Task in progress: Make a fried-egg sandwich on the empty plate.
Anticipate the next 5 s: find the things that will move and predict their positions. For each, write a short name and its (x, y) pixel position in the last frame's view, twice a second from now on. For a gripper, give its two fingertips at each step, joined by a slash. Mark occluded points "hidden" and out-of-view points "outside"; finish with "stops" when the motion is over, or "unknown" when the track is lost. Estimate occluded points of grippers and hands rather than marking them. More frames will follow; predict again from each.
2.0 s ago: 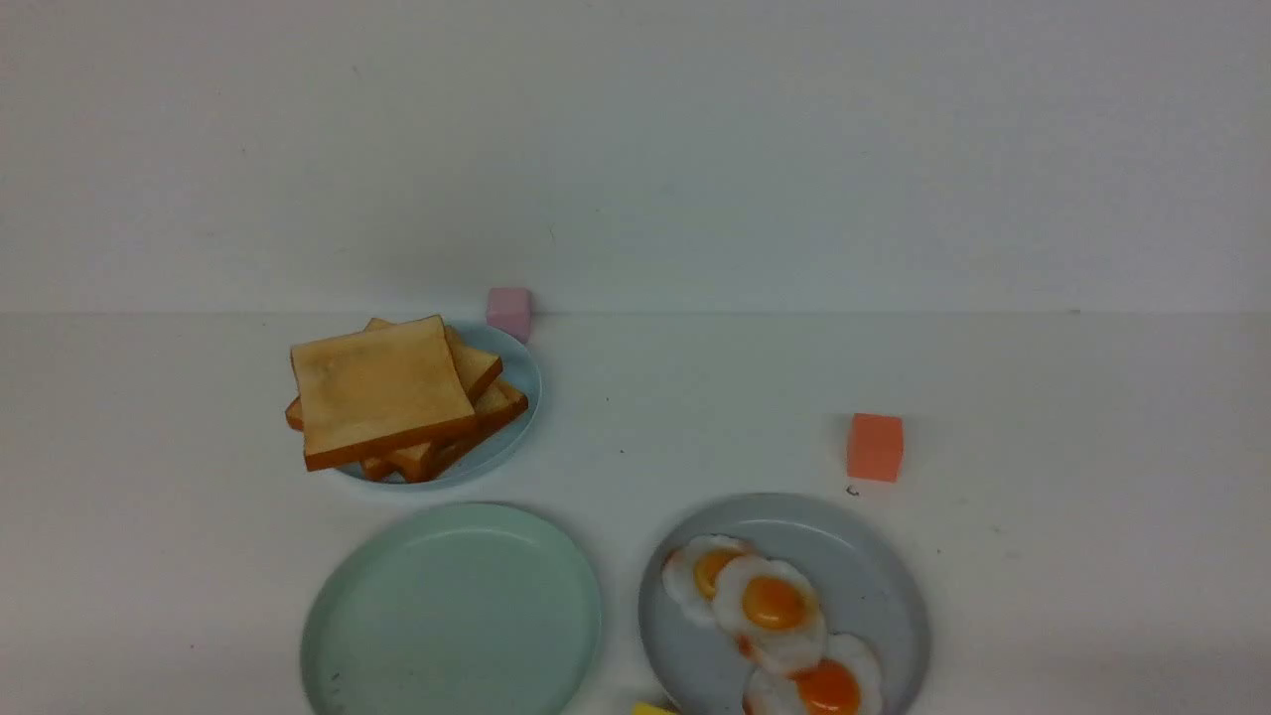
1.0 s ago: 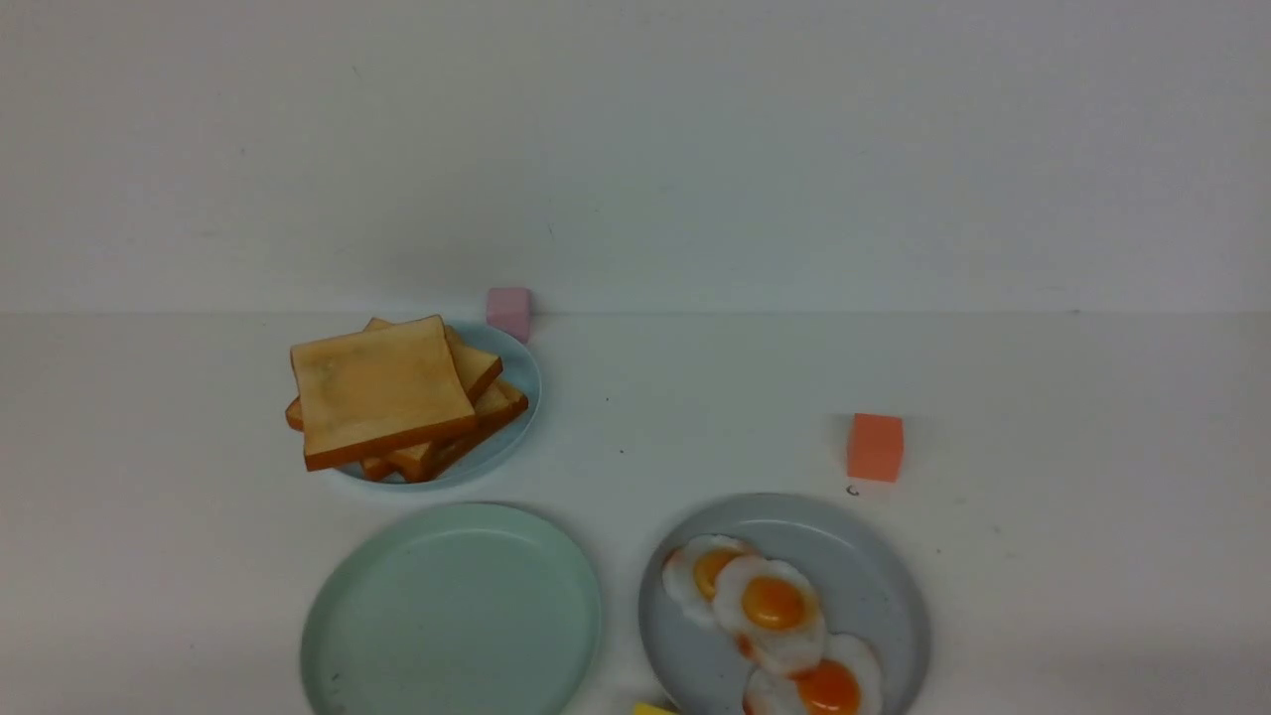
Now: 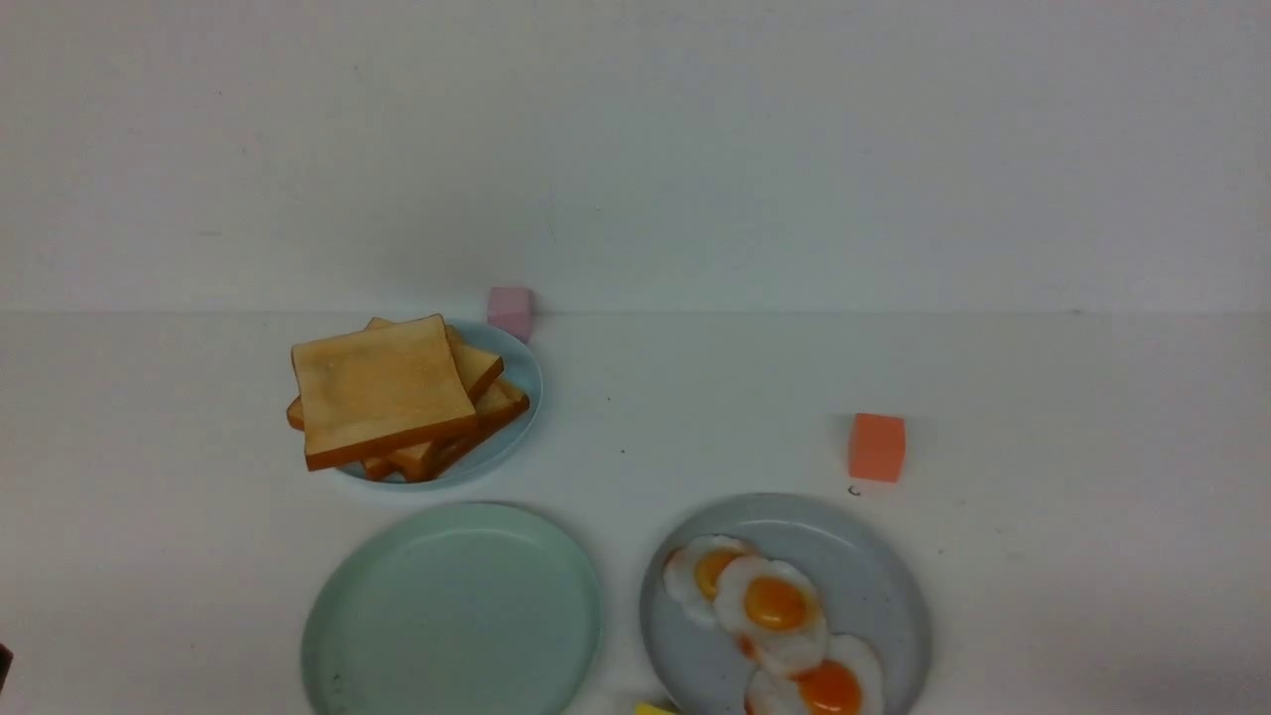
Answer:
toast slice: (381, 391) (381, 391) (381, 391) (381, 391) (381, 391) (381, 391) (383, 395) (383, 383) (481, 450) (483, 595) (455, 621)
robot's left gripper: outside outside outside (45, 523)/(82, 484) (217, 584)/(254, 550) (292, 438)/(342, 399) (305, 461)/(361, 428) (309, 421)/(320, 416) (415, 602)/(427, 601) (402, 653)/(414, 651) (331, 692)/(395, 683)
robot's right gripper: outside outside outside outside (1036, 505)/(1081, 503) (766, 574)/(798, 557) (774, 597)/(805, 579) (784, 636)/(813, 615) (796, 659)/(825, 637) (796, 628)/(826, 605) (819, 597)/(873, 579)

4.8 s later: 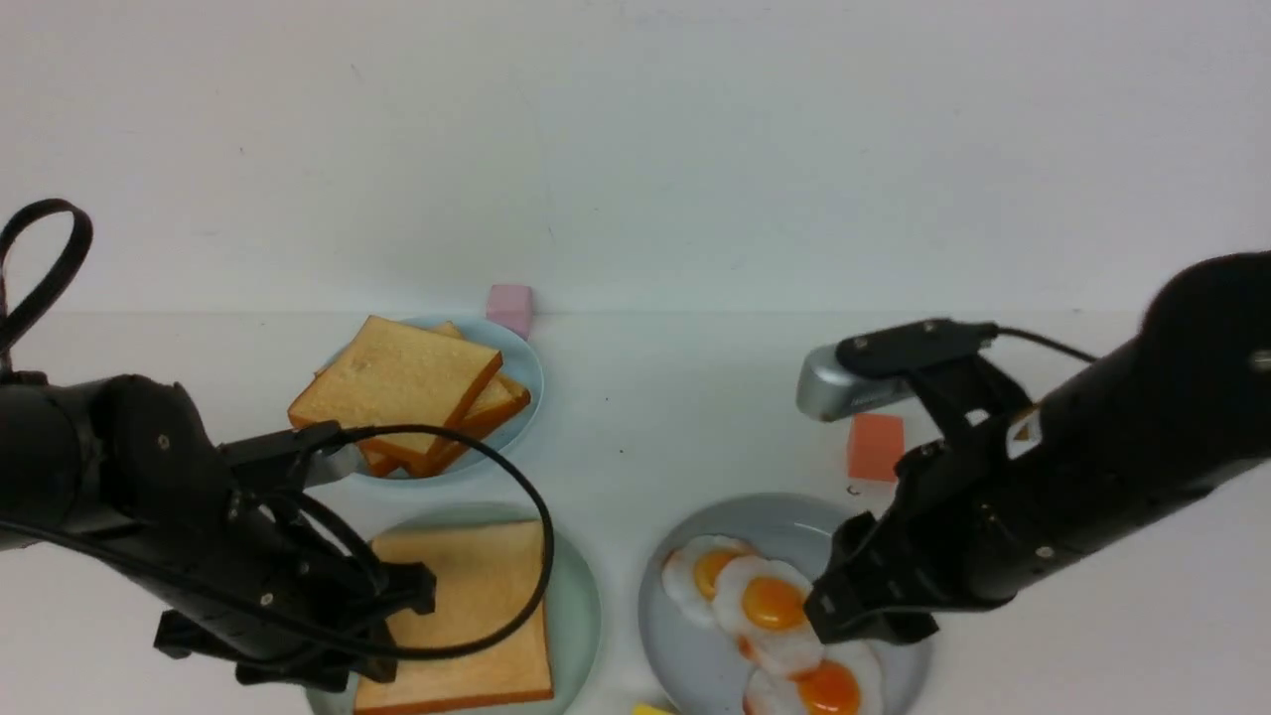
fried egg: (769, 612) (769, 612) (766, 613) (676, 557) (538, 526) (446, 590) (451, 600) stops
robot's left gripper: (354, 672)/(395, 666) (341, 628)/(405, 629) (458, 645)/(458, 645) (399, 663)/(399, 663) (51, 699)/(51, 699) outside (298, 546)/(301, 545) (313, 340)/(325, 332) (269, 376)/(326, 354) (288, 383)/(341, 365) (326, 386)/(329, 385)
robot's right gripper: (814, 624)/(862, 598) (803, 584)/(852, 575) (786, 605)/(826, 610) (810, 587)/(814, 588) (555, 479)/(560, 478) (473, 572)/(515, 559) (821, 285)/(894, 257) (1068, 435)/(1140, 382) (1042, 515)/(1096, 436) (1018, 513)/(1063, 425) (1014, 500)/(1061, 413)

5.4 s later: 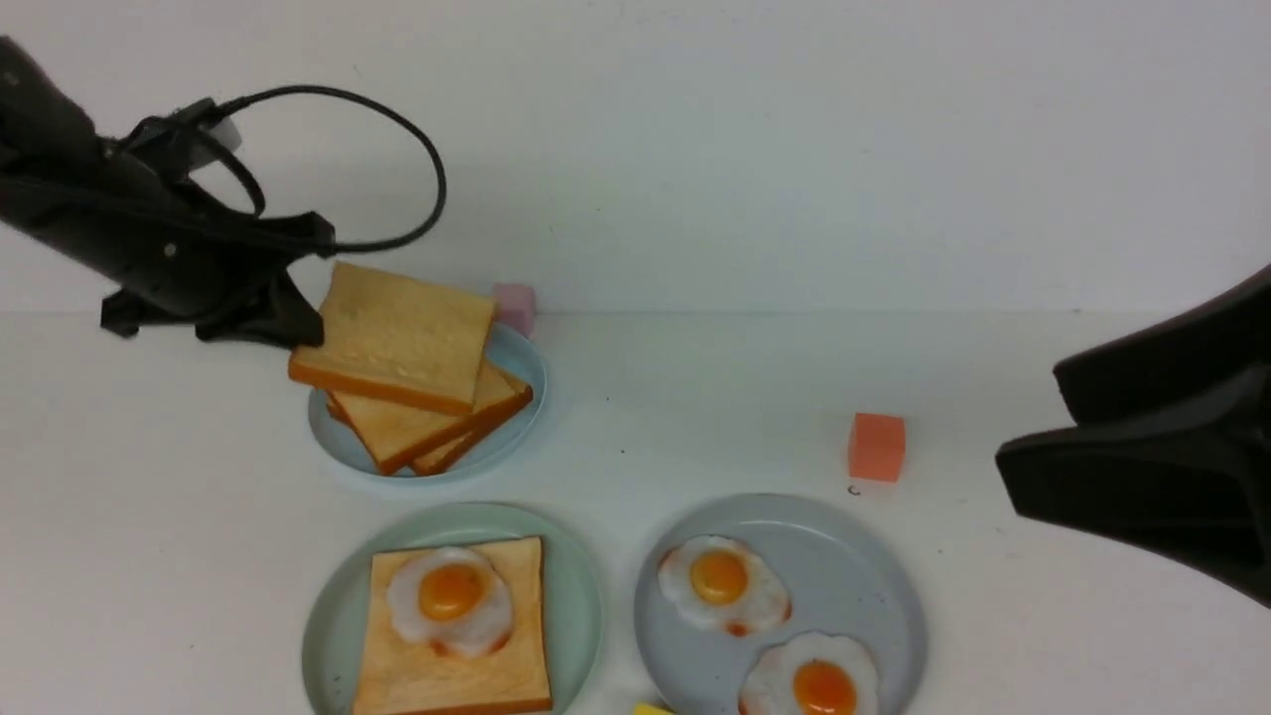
toast slice: (393, 338) (413, 546) (441, 603) (456, 614) stops
robot's left gripper: (320, 337)/(321, 337) (311, 567)/(312, 567) (350, 639)/(361, 632) (250, 533)/(352, 504) (322, 445)/(322, 445) outside outside outside outside stops
robot's right gripper: (1009, 477)/(1059, 393) (1005, 436)/(1060, 355) (997, 451)/(1048, 371) (1064, 430)/(1082, 410) outside outside outside outside stops

